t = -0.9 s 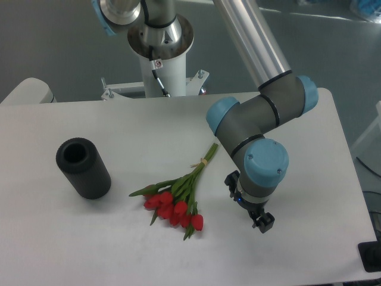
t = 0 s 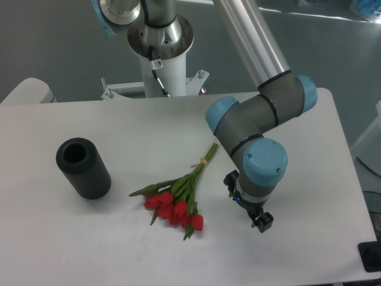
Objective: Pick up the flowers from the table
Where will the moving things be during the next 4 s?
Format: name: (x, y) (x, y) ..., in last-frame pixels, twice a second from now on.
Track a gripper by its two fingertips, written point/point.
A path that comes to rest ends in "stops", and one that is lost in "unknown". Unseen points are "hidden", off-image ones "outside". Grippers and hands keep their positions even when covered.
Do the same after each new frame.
bouquet of red tulips: (178, 197) (178, 197) (178, 197) (178, 196) (177, 196) (177, 196) (178, 197) (185, 205) (196, 220)
gripper: (254, 223)/(233, 196) (246, 211)/(225, 184) (226, 186)/(206, 161) (213, 185)/(191, 165) (202, 182)/(180, 163) (195, 183)/(178, 171) (190, 182)/(185, 178) (198, 188)/(195, 186) (213, 201)/(211, 200)

